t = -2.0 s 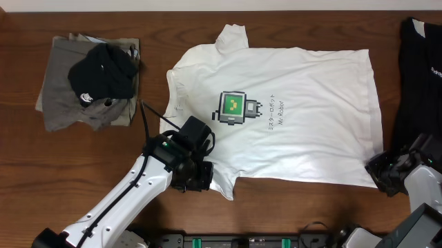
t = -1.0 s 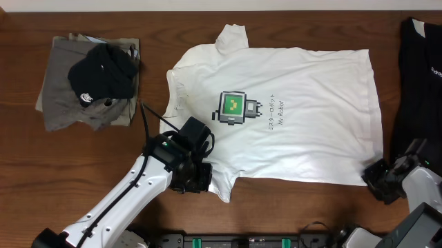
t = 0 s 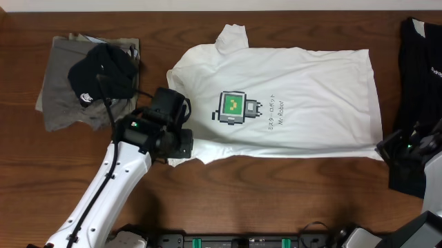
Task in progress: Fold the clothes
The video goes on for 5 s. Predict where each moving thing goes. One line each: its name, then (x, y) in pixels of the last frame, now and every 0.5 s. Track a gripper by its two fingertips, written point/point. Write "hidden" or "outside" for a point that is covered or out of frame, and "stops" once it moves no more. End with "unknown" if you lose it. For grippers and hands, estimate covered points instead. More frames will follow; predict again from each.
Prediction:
robot's left gripper: (182, 144)/(183, 144) (191, 121)/(191, 121) (193, 102)/(193, 102) (194, 98)/(194, 98) (164, 82)/(193, 88) (159, 42)/(192, 48) (195, 43)/(217, 46) (196, 71)/(208, 71) (165, 97)/(182, 95) (164, 134)/(182, 133) (169, 137)/(170, 137)
robot's right gripper: (378, 148)/(378, 148) (371, 124)/(371, 124) (371, 122)/(371, 122) (374, 119)/(374, 119) (371, 105)/(379, 119) (376, 61)/(392, 73) (360, 59)/(378, 70) (349, 94)/(349, 94) (348, 118)/(351, 120) (351, 109)/(367, 116) (352, 114)/(367, 122)

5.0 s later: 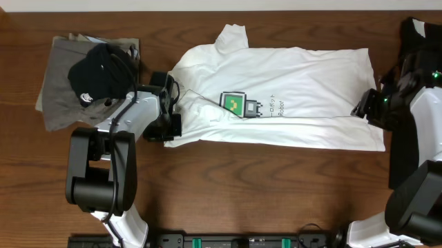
white T-shirt with robot print: (274, 96) (273, 105) (272, 115) (271, 124) (270, 128) stops
robot's left gripper: (169, 137)/(170, 137) (166, 139)/(166, 139) (165, 141)/(166, 141) (159, 168)/(160, 168) (148, 177)/(163, 174) (153, 95)/(173, 93) (193, 58)/(209, 59) (215, 51)/(228, 54) (218, 57)/(222, 58) (220, 48)/(220, 48) (221, 58)/(221, 58)
robot's right gripper: (352, 113)/(367, 121) (359, 136)/(377, 149) (368, 153)/(368, 153) (379, 179)/(379, 179) (381, 158)/(398, 174) (370, 108)/(382, 117) (349, 94)/(366, 103) (349, 99)/(365, 108) (351, 100)/(366, 109) (358, 91)/(374, 99) (351, 82)/(365, 89)

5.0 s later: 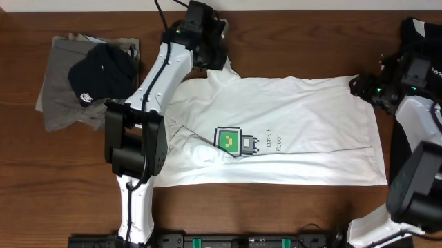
white T-shirt with robot print: (269, 130) (269, 130) (269, 130) (269, 130) (269, 132) (269, 138) (269, 143) stops
robot's left gripper: (221, 58)/(222, 58) (221, 60)/(221, 60) (217, 60)/(218, 60) (216, 61)/(217, 61) (210, 69)/(211, 69) (203, 90)/(203, 90) (199, 113)/(199, 113) (197, 141)/(198, 141) (209, 114)/(226, 119) (217, 112)/(234, 118) (219, 128)/(220, 128)
robot's right gripper: (351, 82)/(364, 89) (352, 71)/(365, 78) (352, 64)/(366, 73) (357, 79)/(358, 79) (376, 83)/(376, 83) (372, 102)/(372, 102) (376, 117)/(376, 117) stops

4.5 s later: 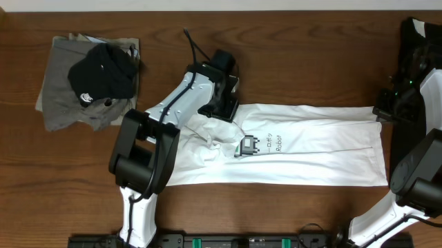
robot's left gripper: (217, 112)/(234, 118) (219, 128)/(220, 128) (211, 126)/(211, 126) (191, 139)/(192, 139) (185, 134)/(185, 135) (187, 129)/(188, 129) (180, 126)/(195, 132) (173, 109)/(193, 112) (184, 111)/(196, 111) (172, 117)/(172, 117) (178, 123)/(187, 122)
robot's right gripper: (379, 120)/(379, 120) (378, 119)/(378, 119) (378, 119)/(378, 119) (377, 120)/(377, 120) (379, 122)/(379, 122) (383, 133)/(385, 133) (378, 126)/(398, 133) (365, 110)/(382, 118) (364, 108)/(379, 115) stops

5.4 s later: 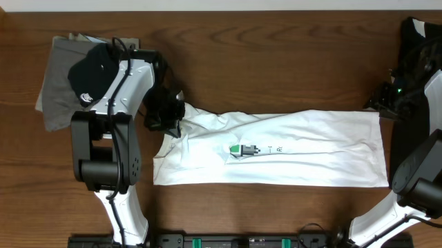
robot's left gripper: (179, 136)/(179, 136) (175, 124)/(179, 124) (176, 142)/(188, 144) (183, 158)/(183, 158) (181, 163)/(183, 163) (178, 164)/(185, 165) (178, 153)/(190, 155) (179, 151)/(191, 152) (179, 150)/(191, 152) (180, 147)/(193, 149) (194, 131)/(197, 131)
robot's right gripper: (365, 107)/(379, 114) (365, 107)/(379, 114) (365, 106)/(379, 113) (364, 107)/(379, 114) (363, 109)/(380, 117) (369, 129)/(386, 138) (354, 151)/(371, 161) (366, 150)/(367, 151) (379, 153)/(379, 153) (378, 134)/(396, 144) (378, 133)/(378, 134)

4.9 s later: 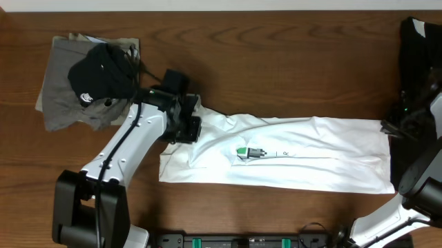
white T-shirt with robot print: (276, 151) (276, 147) (274, 141) (262, 135) (250, 132) (250, 132) (250, 132) (253, 132) (256, 132) (254, 132) (252, 132)
robot's left gripper: (191, 136)/(195, 136) (195, 126)/(201, 128) (191, 130)/(195, 131) (170, 122)/(171, 122) (165, 114)/(177, 115) (164, 98)/(179, 99) stops
robot's right gripper: (382, 130)/(384, 131) (366, 131)/(366, 131) (347, 109)/(351, 113) (367, 107)/(381, 116) (351, 116)/(364, 122) (338, 124)/(347, 127) (350, 130)/(350, 130) (374, 109)/(374, 109) (302, 103)/(302, 103) (257, 118)/(270, 117) (301, 105)/(304, 105)

